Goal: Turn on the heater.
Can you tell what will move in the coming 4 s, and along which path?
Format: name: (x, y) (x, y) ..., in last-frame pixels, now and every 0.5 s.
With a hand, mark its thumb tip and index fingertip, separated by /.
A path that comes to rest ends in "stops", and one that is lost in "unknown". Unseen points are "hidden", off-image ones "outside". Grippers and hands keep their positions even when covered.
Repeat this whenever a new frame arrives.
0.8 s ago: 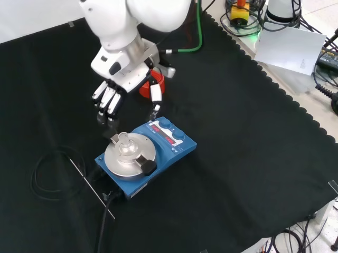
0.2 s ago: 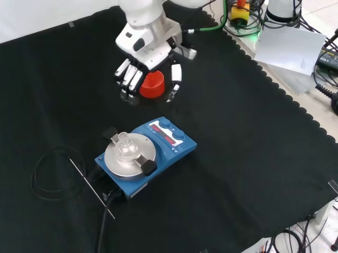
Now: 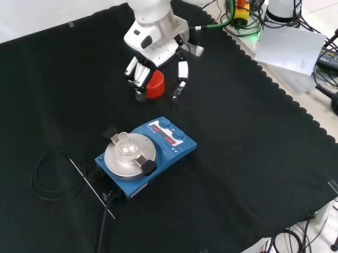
white and black robot hand: (174, 98)/(141, 100) (187, 95)/(162, 99) (192, 99)/(171, 109) (195, 104)/(175, 118) (199, 109)/(180, 127) (199, 111)/(178, 130) (199, 112)/(178, 131) stops

